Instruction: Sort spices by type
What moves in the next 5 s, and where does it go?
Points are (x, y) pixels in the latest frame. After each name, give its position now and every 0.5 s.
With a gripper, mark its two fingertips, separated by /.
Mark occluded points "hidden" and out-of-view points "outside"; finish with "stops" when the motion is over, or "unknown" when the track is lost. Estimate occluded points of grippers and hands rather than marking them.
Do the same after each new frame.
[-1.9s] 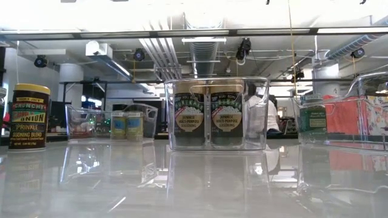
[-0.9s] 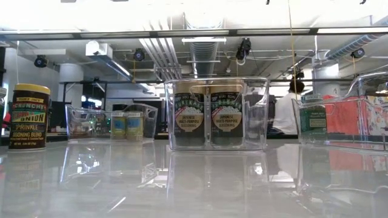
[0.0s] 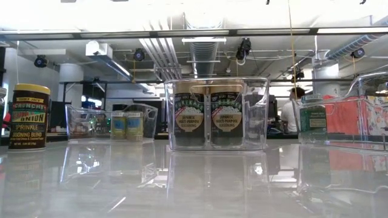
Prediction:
chili onion seasoning can with yellow lid: hidden hidden hidden (366, 73) (333, 85) (284, 105) stops
robot's left gripper: outside outside outside outside outside outside outside outside outside outside (263, 13)/outside
robot's right gripper: outside outside outside outside (339, 48)/(321, 62) (308, 65)/(296, 77) (291, 63)/(281, 80) (283, 8)/(271, 46) outside outside outside

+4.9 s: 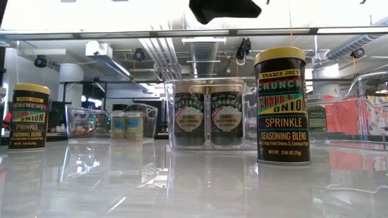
chili onion seasoning can with yellow lid: (282, 106) (282, 106) (282, 106) (279, 100) (272, 87) (253, 55) (206, 5) hidden hidden hidden hidden
robot's left gripper: (257, 7)/outside (272, 49)/(278, 15) (280, 56)/(288, 31) (283, 77)/(291, 59) (284, 75)/(291, 61) (258, 16)/outside outside outside outside outside outside

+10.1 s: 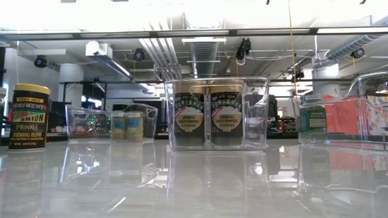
clear plastic bin: hidden hidden hidden hidden (4, 70) (7, 78) stops
robot's left gripper: outside outside outside (23, 57)/outside (37, 67)/outside (34, 79)/outside (7, 16)/outside outside outside outside outside

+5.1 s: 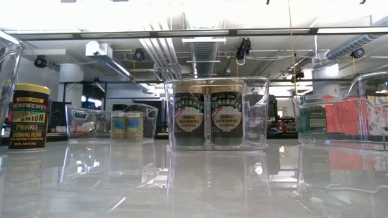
robot's left gripper: outside outside (4, 12)/outside (44, 54)/(22, 42) (43, 71)/(20, 62) (39, 89)/(25, 85) (38, 99)/(28, 95) (39, 102)/(33, 98) (47, 75)/(40, 64) outside outside

